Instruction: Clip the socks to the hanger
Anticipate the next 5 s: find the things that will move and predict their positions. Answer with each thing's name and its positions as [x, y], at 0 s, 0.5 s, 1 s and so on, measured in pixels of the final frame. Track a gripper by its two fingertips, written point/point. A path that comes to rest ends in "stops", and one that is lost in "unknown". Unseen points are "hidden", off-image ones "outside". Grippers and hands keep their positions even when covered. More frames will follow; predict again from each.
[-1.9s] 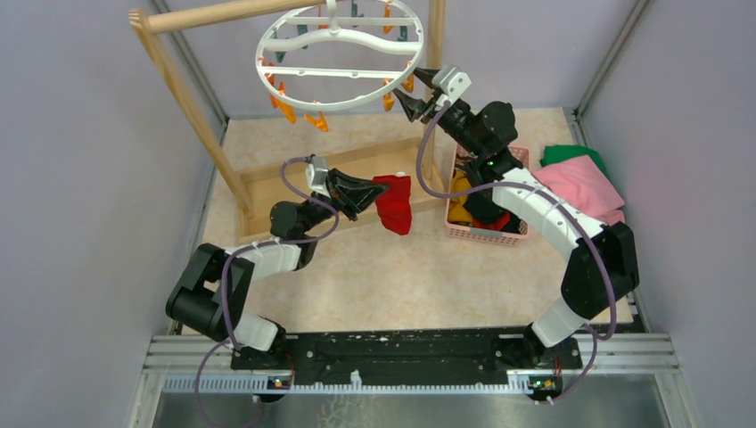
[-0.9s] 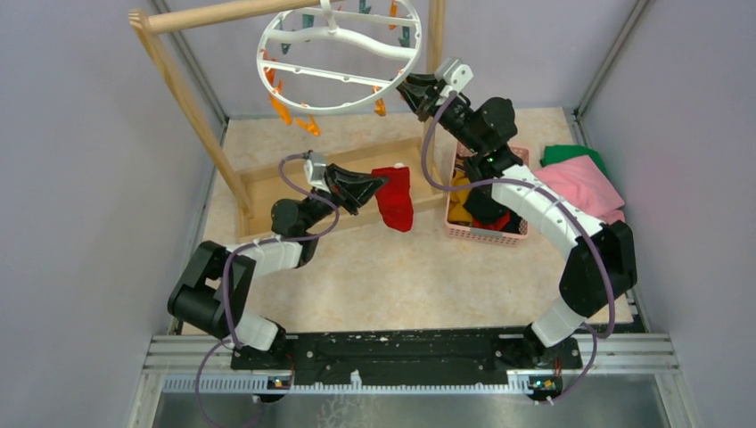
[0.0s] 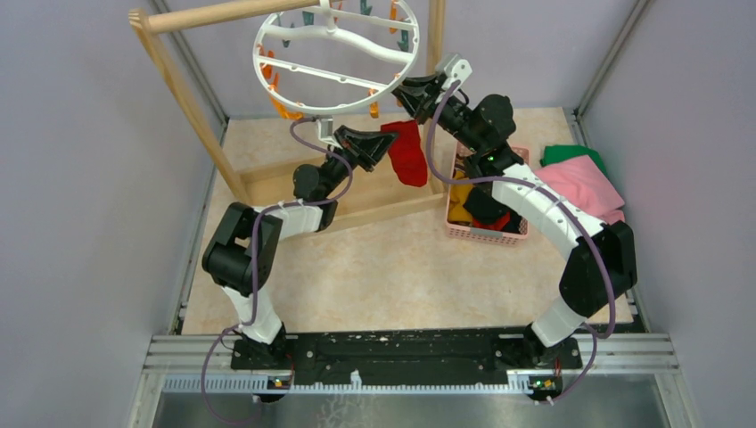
red sock: [406, 153] [408, 146] [409, 140] [411, 139] [412, 139] [413, 141] [412, 140] [411, 141] [407, 142] [402, 142] [394, 140]
robot's left gripper: [396, 131]/[396, 131] [395, 124]/[395, 124] [397, 116]/[397, 116] [398, 114]/[398, 114] [400, 113]/[400, 113] [401, 113]/[401, 113] [401, 113]/[401, 113] [400, 112]/[400, 112] [400, 116]/[399, 116] [393, 149]/[395, 147] [370, 190]/[381, 200]
robot's right gripper: [390, 82]/[392, 79] [388, 85]/[391, 82] [388, 86]/[390, 83] [388, 86]/[390, 83] [388, 87]/[390, 84] [389, 86]/[392, 83] [387, 90]/[392, 84] [384, 97]/[397, 80] [398, 91]/[417, 68] [424, 114]/[443, 88] [459, 147]/[478, 119]

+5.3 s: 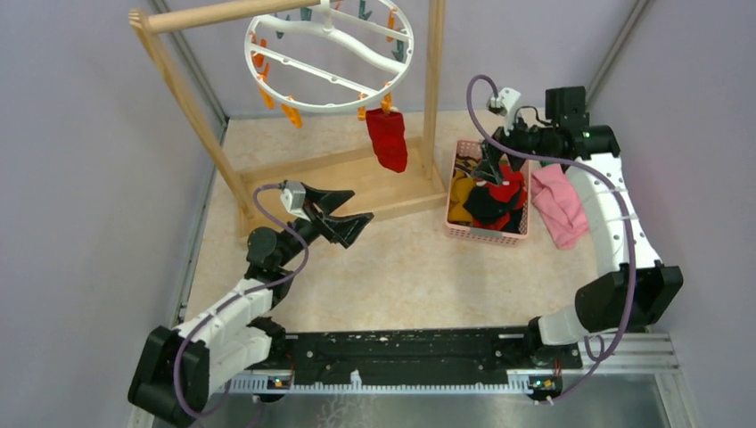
red sock: [386, 138] [391, 143] [380, 143] [402, 143] [400, 143] [395, 143] [381, 142] [384, 143] [389, 142] stops
red sock: [503, 183] [503, 183] [503, 183] [498, 180] [497, 180] [495, 183] [492, 196] [492, 193] [492, 191] [493, 194] [495, 197]
robot's left gripper: [354, 192]/[371, 212] [359, 222]/[373, 239] [361, 220]/[373, 236] [362, 220]/[374, 235] [368, 223]/[376, 242] [371, 227]/[376, 247] [372, 228]/[376, 248] [372, 228]/[377, 249] [377, 232]/[381, 253] stops
robot's right gripper: [472, 174]/[491, 148] [500, 179]/[524, 166] [500, 184]/[516, 174] [503, 176]/[505, 175] [505, 161]/[506, 160] [497, 183]/[500, 180] [502, 189]/[503, 188] [497, 180]/[498, 180] [497, 176]/[498, 175] [498, 194]/[513, 181] [503, 193]/[515, 169]

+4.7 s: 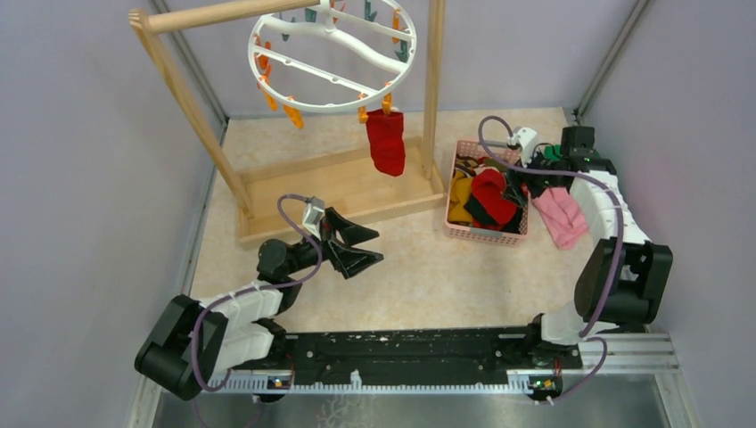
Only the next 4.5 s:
red sock: [494, 196] [497, 198] [498, 199] [477, 207] [441, 220] [410, 233] [408, 244] [404, 252] stops
robot's left gripper: [379, 233]/[383, 254] [376, 231]/[381, 254] [377, 231]/[382, 254] [388, 219]/[394, 253] [403, 206]/[414, 239] [412, 216]/[430, 245] [418, 227]/[418, 227] [402, 237]/[402, 237] [404, 243]/[404, 243] [405, 243]/[405, 243]
robot's right gripper: [502, 196]/[517, 178] [498, 195]/[509, 168] [501, 186]/[501, 186] [488, 152]/[488, 151] [432, 211]/[432, 210] [417, 222]/[417, 221] [416, 223]/[416, 222] [435, 249]/[429, 220] [425, 252]/[416, 229] [415, 242]/[414, 240]

